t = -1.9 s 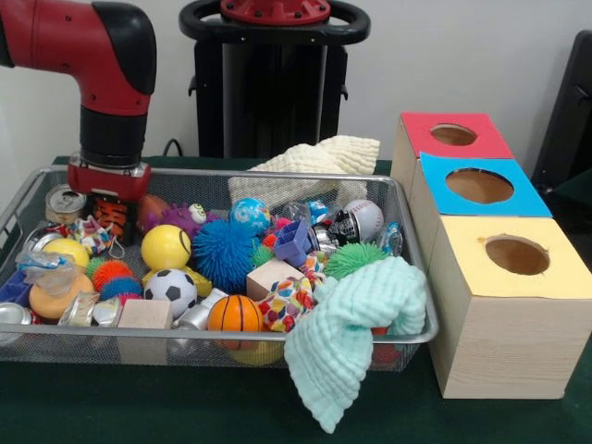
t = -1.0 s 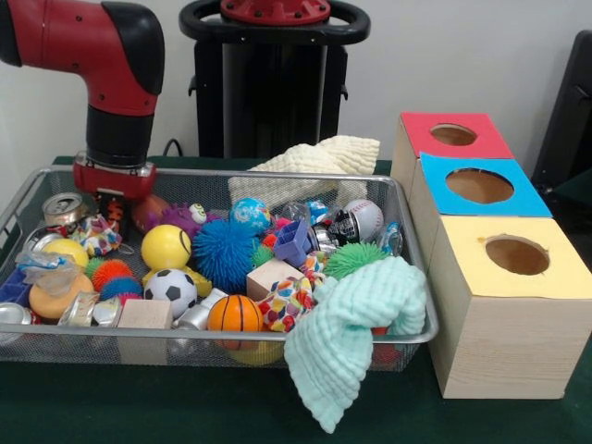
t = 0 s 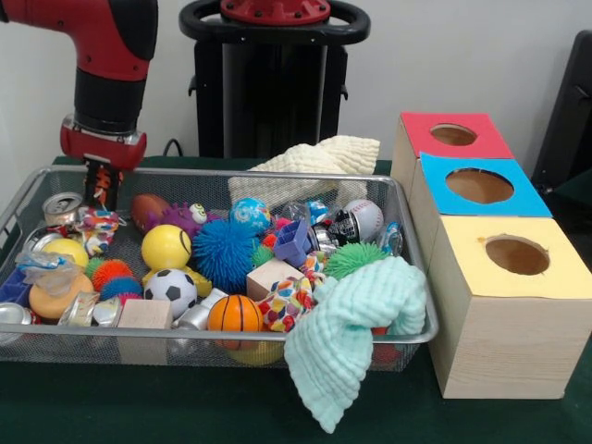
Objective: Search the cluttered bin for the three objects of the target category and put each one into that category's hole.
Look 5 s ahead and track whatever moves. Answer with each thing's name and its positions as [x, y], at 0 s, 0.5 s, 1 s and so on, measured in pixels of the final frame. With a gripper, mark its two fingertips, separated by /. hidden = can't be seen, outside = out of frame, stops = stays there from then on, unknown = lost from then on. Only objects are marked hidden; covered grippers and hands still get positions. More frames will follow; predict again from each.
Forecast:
orange striped plush tiger: [104, 182] [116, 167] [147, 145] [203, 121] [258, 111] [313, 107] [360, 101] [393, 106] [413, 111] [432, 107] [438, 107]
multicolored polka-dot cloth: [95, 229] [120, 237] stops
gripper: [100, 206]/[94, 205] [111, 194]/[105, 192] [139, 174]/[132, 173] [195, 151]/[188, 149] [255, 144]/[247, 143] [313, 137]/[305, 136] [366, 132]/[359, 131] [390, 136]/[383, 135] [410, 141]/[403, 140] [428, 137]/[422, 135] [430, 137]/[424, 136]

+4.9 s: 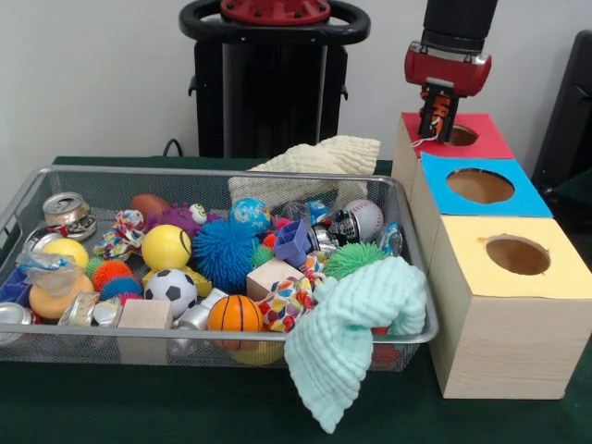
orange striped plush tiger: [438, 107] [438, 107] [438, 107] [438, 108] [441, 107] [444, 98] [441, 87] [443, 94] [446, 105] [443, 105] [438, 111]
gripper: [430, 137]/[424, 136] [430, 138]/[424, 136] [430, 138]/[424, 136] [431, 138]/[424, 136] [430, 137]/[424, 136] [433, 126]/[427, 124] [428, 112]/[422, 110] [431, 122]/[425, 120] [433, 134]/[426, 132] [430, 135]/[424, 133] [427, 141]/[420, 139]

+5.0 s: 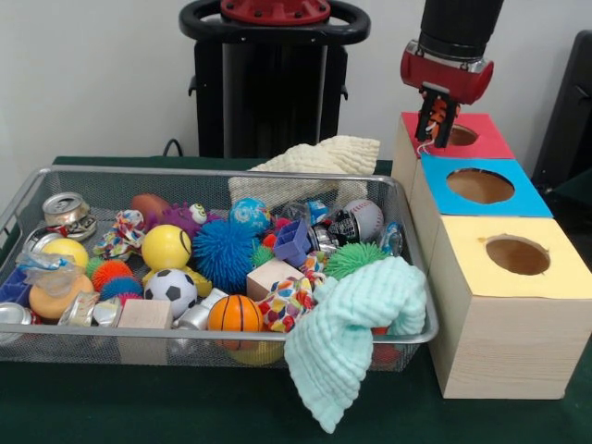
orange striped plush tiger: [438, 112] [438, 122] [448, 123] [448, 123] [441, 125] [452, 129] [453, 130] [453, 130] [455, 132] stops
gripper: [426, 142]/[420, 140] [426, 151]/[419, 149] [436, 150]/[429, 148] [436, 150]/[430, 148] [435, 150]/[419, 144] [439, 152]/[411, 142] [441, 150]/[413, 140] [453, 141]/[424, 132] [448, 127]/[448, 127] [442, 126]/[442, 126] [435, 138]/[435, 138]

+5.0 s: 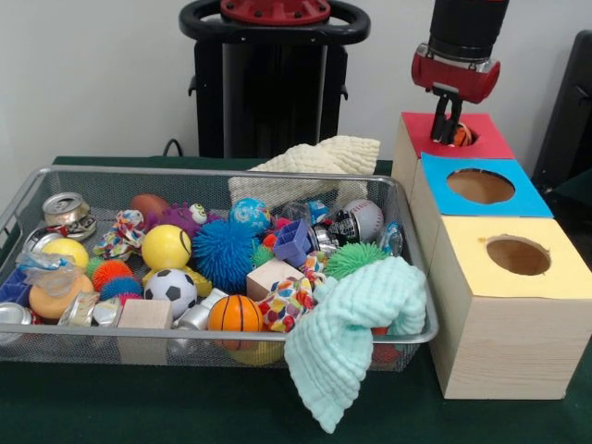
gripper: [434, 140]/[434, 140] [435, 139]/[435, 139] [448, 131]/[448, 131] [465, 124]/[465, 124] [478, 127]/[478, 127] [478, 134]/[478, 134] [476, 133]/[476, 133] [461, 123]/[461, 123] [447, 117]/[447, 117] [442, 112]/[442, 112] [441, 111]/[441, 111]

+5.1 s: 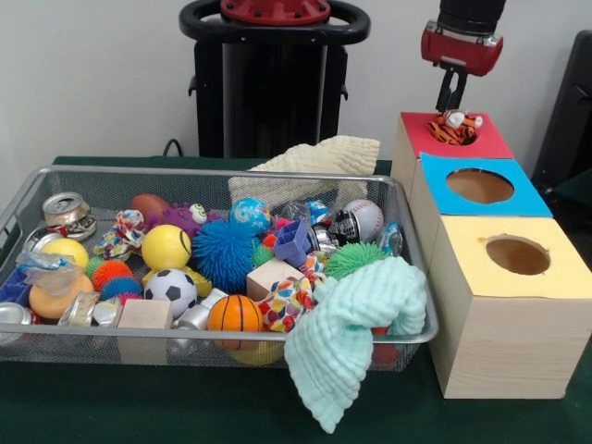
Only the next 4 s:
gripper: [439, 110]/[439, 110] [436, 104]/[436, 104] [436, 106]/[436, 106] [437, 119]/[437, 119] [426, 125]/[426, 125] [428, 133]/[428, 133] [435, 136]/[435, 136] [469, 131]/[439, 123] [481, 121]/[451, 113]

